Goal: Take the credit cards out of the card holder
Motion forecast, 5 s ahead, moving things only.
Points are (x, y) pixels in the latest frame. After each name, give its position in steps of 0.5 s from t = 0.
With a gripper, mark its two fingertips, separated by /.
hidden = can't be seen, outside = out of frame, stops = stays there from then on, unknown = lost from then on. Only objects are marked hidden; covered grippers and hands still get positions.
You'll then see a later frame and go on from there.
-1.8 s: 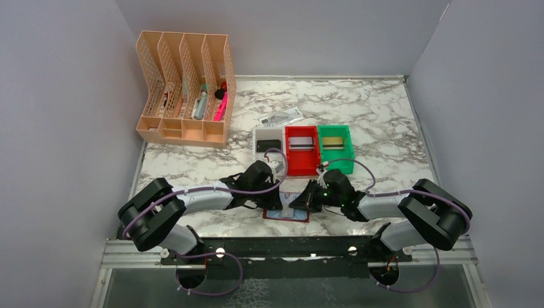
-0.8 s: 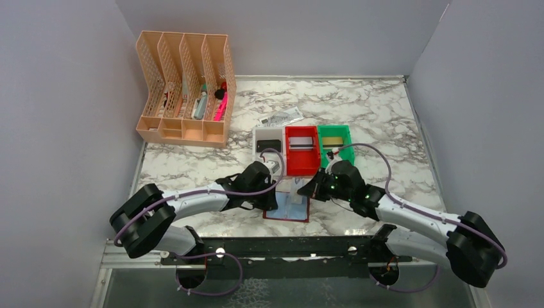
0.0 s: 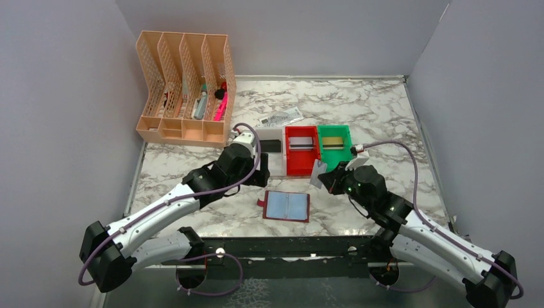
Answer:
grey credit card: (318, 174) (315, 153) (301, 145) (300, 144) hidden hidden hidden hidden hidden (299, 144) (299, 144)
robot's left gripper: (244, 168)/(268, 173) (219, 166)/(245, 169) (215, 165)/(241, 166) (215, 165)/(241, 166) (216, 165)/(241, 167) (216, 166)/(241, 167) (216, 166)/(242, 168) (218, 168)/(243, 170) (220, 171)/(245, 174) (220, 170)/(244, 173) (221, 166)/(246, 169)
robot's right gripper: (320, 175)/(320, 175) (317, 155)/(317, 155) (309, 144)/(309, 144) (309, 142)/(309, 142) (305, 139)/(305, 139) (300, 138)/(300, 138) (300, 142)/(301, 140) (299, 145)/(300, 142) (298, 148)/(301, 141) (300, 140)/(306, 133) (298, 166)/(309, 163)

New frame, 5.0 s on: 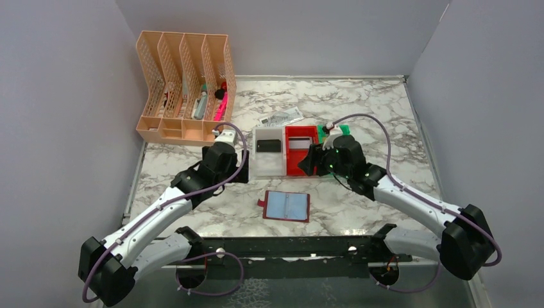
red card holder with blue sleeves: (286, 206) (286, 206) (286, 207) (286, 206) (285, 206) (281, 207) (278, 209) (276, 209) (277, 208) (282, 208) (286, 208)
robot's left gripper: (221, 167)/(246, 169) (249, 174)/(267, 179) (264, 191)/(275, 195) (267, 200)/(274, 203) (270, 203)/(276, 205) (272, 203)/(276, 205) (272, 203)/(276, 205) (272, 203)/(276, 204) (261, 199)/(268, 202) (265, 204)/(270, 205) (266, 204)/(271, 205)
robot's right gripper: (298, 165)/(309, 162) (302, 192)/(309, 194) (301, 204)/(306, 206) (300, 205)/(304, 206) (297, 201)/(299, 201) (293, 204)/(293, 204) (287, 205)/(290, 205) (285, 204)/(286, 204) (291, 204)/(291, 204) stops

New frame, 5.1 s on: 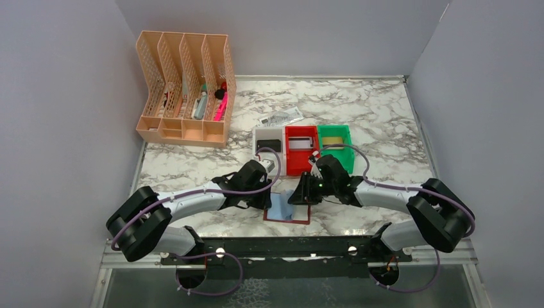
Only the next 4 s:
robot's left gripper: (266, 204)/(271, 205) (266, 204)/(271, 205) (267, 204)/(271, 205) (270, 203)/(273, 204) (273, 201)/(280, 203) (277, 204)/(284, 206) (280, 203)/(288, 206) (248, 176)/(272, 180) (202, 159)/(229, 155)
robot's right gripper: (289, 201)/(294, 202) (293, 200)/(300, 201) (291, 199)/(293, 199) (305, 190)/(311, 190) (295, 201)/(301, 201) (293, 204)/(298, 204) (292, 204)/(298, 204) (309, 166)/(323, 167) (333, 148)/(358, 150)

